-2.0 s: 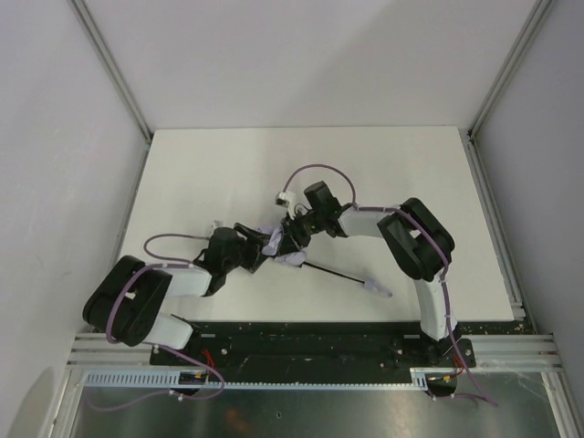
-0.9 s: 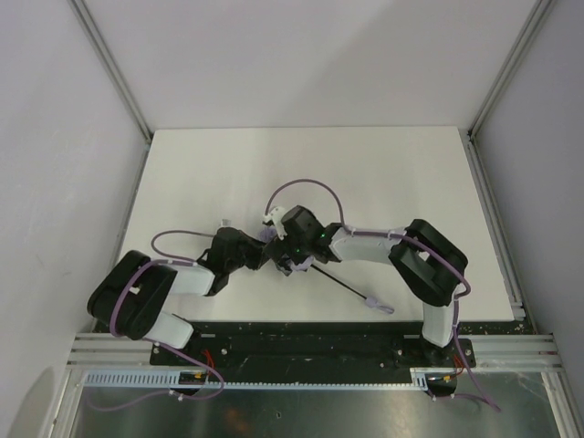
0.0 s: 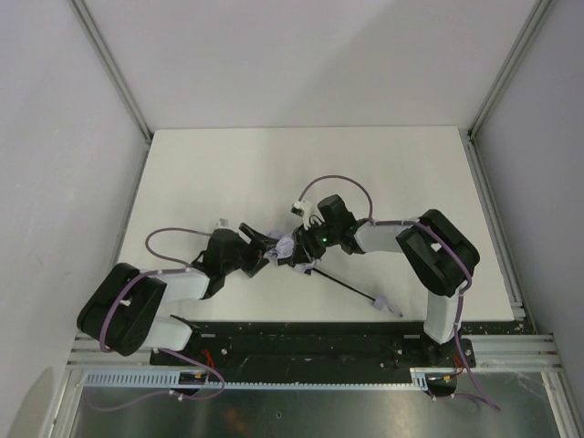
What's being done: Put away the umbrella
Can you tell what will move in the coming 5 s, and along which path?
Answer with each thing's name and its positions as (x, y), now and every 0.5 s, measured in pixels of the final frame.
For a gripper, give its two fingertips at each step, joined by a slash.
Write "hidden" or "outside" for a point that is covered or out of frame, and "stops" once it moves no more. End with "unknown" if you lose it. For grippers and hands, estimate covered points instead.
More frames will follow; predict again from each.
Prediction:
lavender folding umbrella: (299, 260) (298, 265) (296, 263) (296, 253) (292, 225) (289, 209) (290, 203) (292, 205) (296, 211) (307, 252) (309, 263)
robot's left gripper: (267, 260)/(278, 242) (276, 256)/(283, 244) (279, 245)/(283, 238) (281, 231)/(284, 225) (278, 189)/(278, 185) (274, 172)/(272, 170) (276, 166)/(274, 164) (280, 168)/(277, 165) (287, 174)/(284, 171) (310, 218)/(307, 214) (304, 241)/(303, 234)
robot's right gripper: (291, 260)/(295, 256) (283, 264)/(287, 261) (283, 258)/(292, 255) (326, 219)/(346, 221) (354, 212)/(365, 230) (304, 229)/(306, 252) (300, 248)/(301, 271) (288, 254)/(287, 274) (290, 248)/(290, 248) (297, 223)/(297, 223) (306, 203)/(306, 203)

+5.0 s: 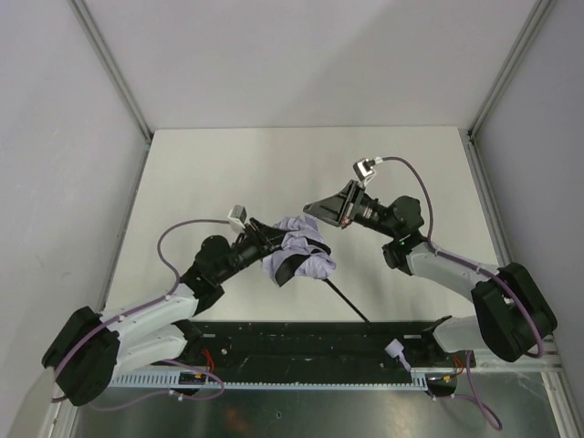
lavender folding umbrella: (308, 262) (299, 263) (294, 273) (290, 266) (289, 268) (288, 269) (281, 264) (283, 222) (289, 217) (291, 229) (288, 252)
robot's left gripper: (301, 240)/(301, 233) (282, 249)/(284, 239) (276, 268)/(279, 257) (274, 257)/(278, 247) (268, 257)/(273, 248) (268, 257)/(273, 248) (261, 250)/(267, 241) (274, 191)/(285, 191) (283, 177)/(296, 181) (286, 219)/(297, 221) (289, 231)/(299, 232)
robot's right gripper: (304, 207)/(304, 207) (288, 237)/(288, 237) (286, 262)/(286, 262) (281, 271)/(281, 271) (274, 272)/(275, 271) (274, 284)/(279, 274) (276, 257)/(286, 243) (338, 230)/(353, 221) (346, 235)/(361, 227) (345, 241)/(361, 234) (346, 242)/(361, 235)

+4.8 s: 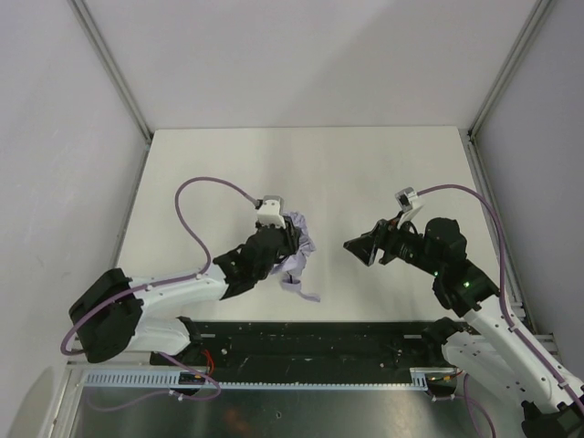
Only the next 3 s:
lavender folding umbrella: (292, 250) (278, 255) (282, 249) (286, 242) (286, 261) (276, 270) (270, 266)
robot's left gripper: (288, 228)/(299, 229) (273, 234)/(284, 235) (264, 211)/(276, 211) (274, 225)/(285, 225) (283, 257)/(293, 257) (265, 237)/(295, 236) (232, 178)/(262, 185)
robot's right gripper: (345, 243)/(360, 235) (347, 243)/(361, 235) (346, 243)/(361, 237) (347, 245)/(361, 238) (345, 246)/(360, 240) (345, 248)/(359, 241) (383, 219)/(409, 217)

